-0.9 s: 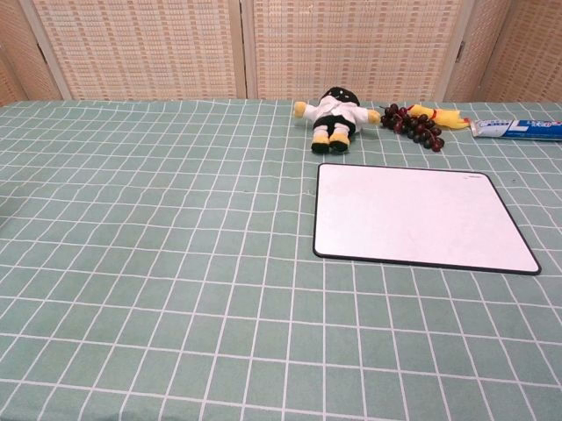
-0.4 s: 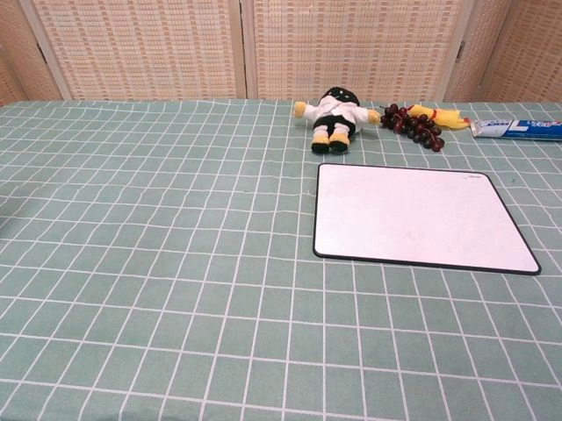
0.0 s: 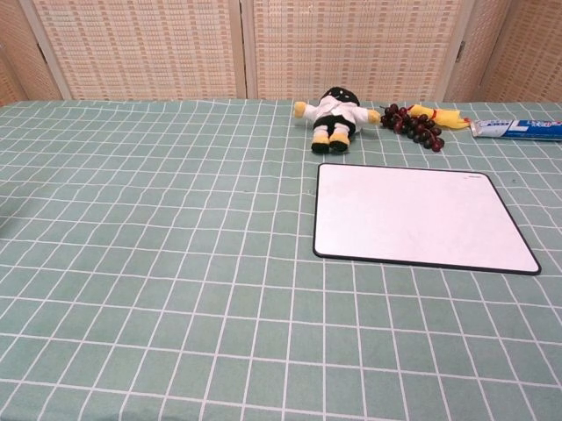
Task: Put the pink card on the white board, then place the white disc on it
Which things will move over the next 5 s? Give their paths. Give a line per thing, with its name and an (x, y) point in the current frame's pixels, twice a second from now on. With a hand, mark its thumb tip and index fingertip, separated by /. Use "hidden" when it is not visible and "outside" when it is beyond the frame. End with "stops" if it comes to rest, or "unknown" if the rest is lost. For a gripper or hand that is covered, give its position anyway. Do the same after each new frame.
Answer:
pink patterned card: hidden hidden hidden hidden hidden hidden (521, 192) (448, 196) (424, 204) stops
robot hand: outside outside outside outside outside outside (537, 212)/(518, 175) (461, 214)/(448, 181) (443, 211)/(423, 171) (519, 196)/(501, 160) outside

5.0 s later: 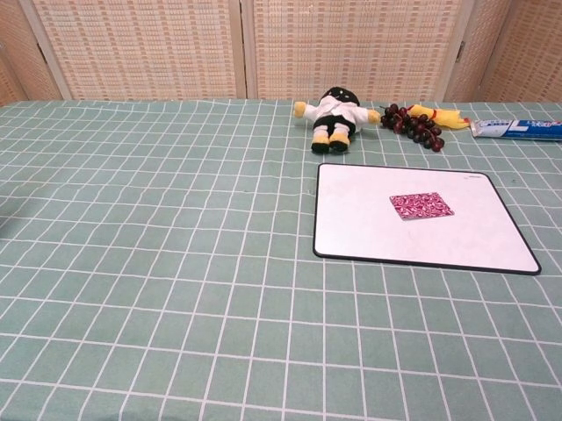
white disc: hidden hidden hidden hidden hidden hidden hidden hidden (470, 183) (436, 199) (427, 203)
robot hand: outside outside outside outside outside outside outside outside (472, 192)/(465, 174) (439, 207)/(432, 190) (439, 215)/(418, 180)

